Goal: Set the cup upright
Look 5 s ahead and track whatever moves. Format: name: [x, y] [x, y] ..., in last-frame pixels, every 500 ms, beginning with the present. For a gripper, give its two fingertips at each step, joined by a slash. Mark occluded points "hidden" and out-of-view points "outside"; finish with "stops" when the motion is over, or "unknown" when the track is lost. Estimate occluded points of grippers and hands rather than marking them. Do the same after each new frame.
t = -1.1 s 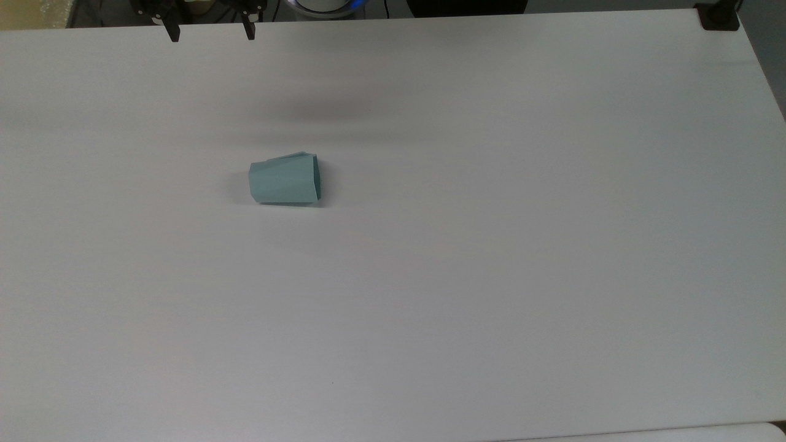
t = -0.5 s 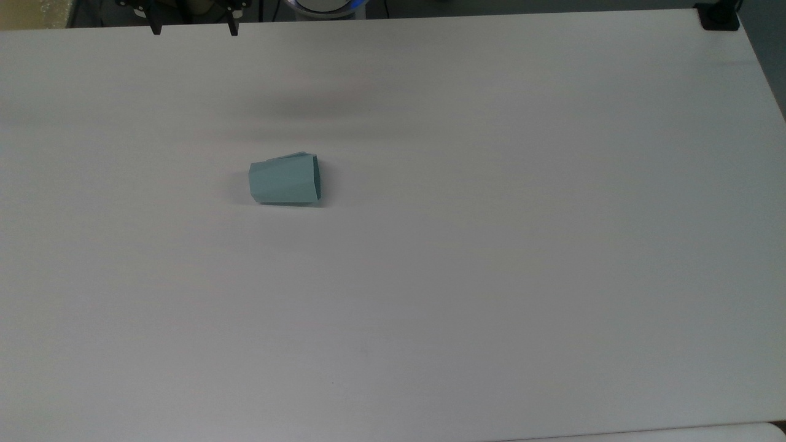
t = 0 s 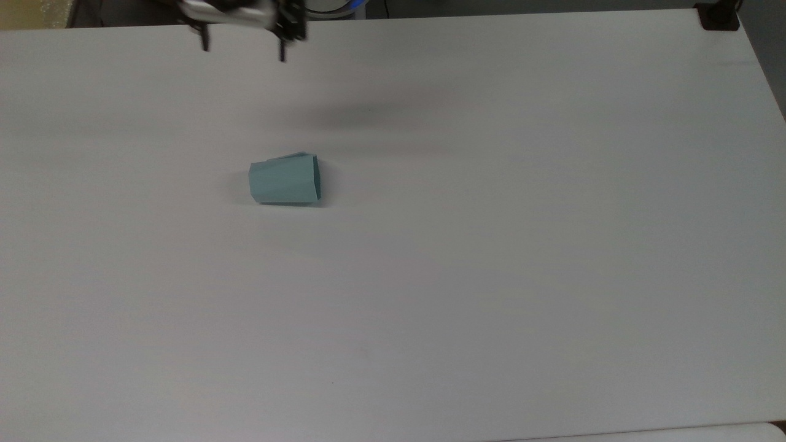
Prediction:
teal faceted cup: [286, 179] [286, 179] [286, 179] [286, 179] [286, 179] [285, 179] [289, 182] [320, 166] [352, 158] [360, 165] [354, 168]
black two-finger gripper: [206, 50]/[282, 61] [291, 100]/[351, 117] [315, 135]/[357, 152] [307, 152]/[340, 171] [285, 153]/[309, 176] [289, 163]/[296, 169] [290, 166]/[297, 171] [310, 148]/[318, 153] [329, 144]/[338, 147] [331, 155]/[340, 157] [328, 160]/[336, 162]

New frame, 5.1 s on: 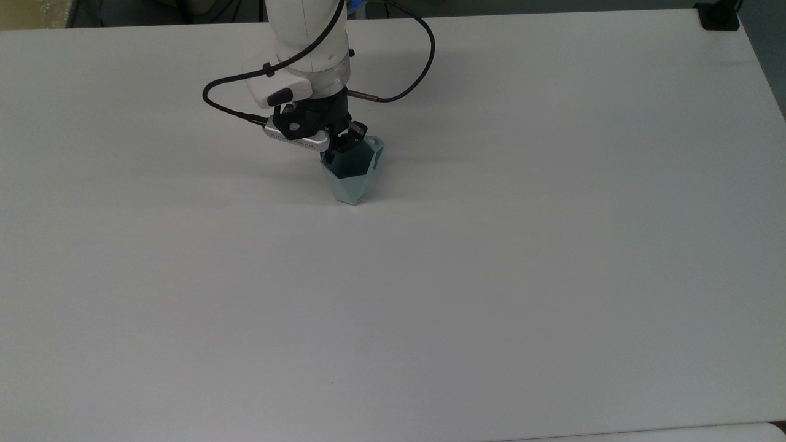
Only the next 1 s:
black two-finger gripper: [327, 162]/[335, 163] [309, 155]/[344, 163] [295, 142]/[351, 155]

